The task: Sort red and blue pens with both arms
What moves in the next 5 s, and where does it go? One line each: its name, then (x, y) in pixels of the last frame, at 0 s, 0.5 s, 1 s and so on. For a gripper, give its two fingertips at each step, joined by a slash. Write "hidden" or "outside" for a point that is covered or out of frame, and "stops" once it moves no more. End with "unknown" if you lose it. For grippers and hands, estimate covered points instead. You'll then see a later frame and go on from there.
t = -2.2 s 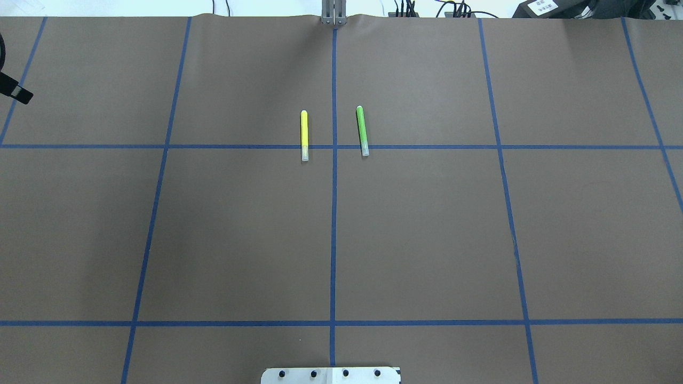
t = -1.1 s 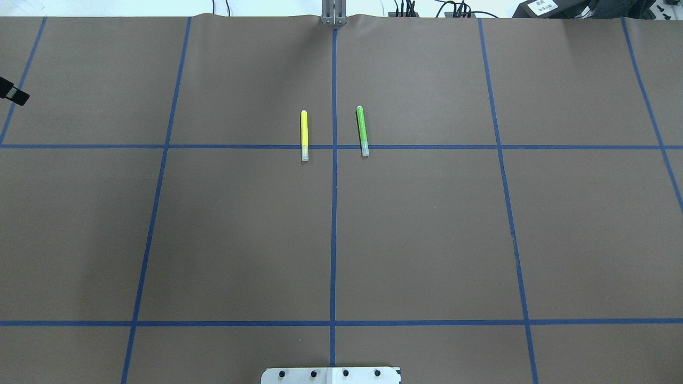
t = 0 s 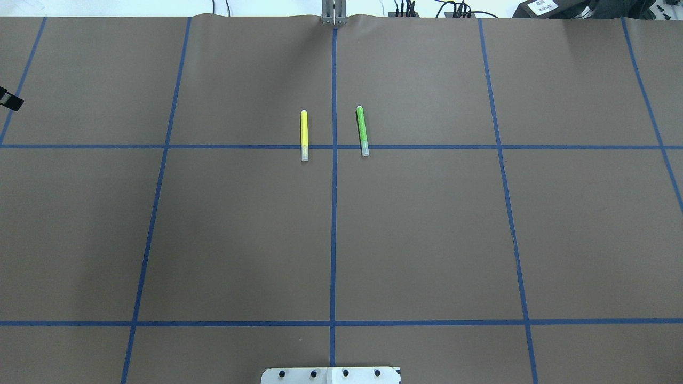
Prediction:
robot's left gripper: outside/(20, 105) outside/(19, 105) outside/(19, 105) outside/(18, 108) outside/(2, 117) outside outside outside outside outside outside

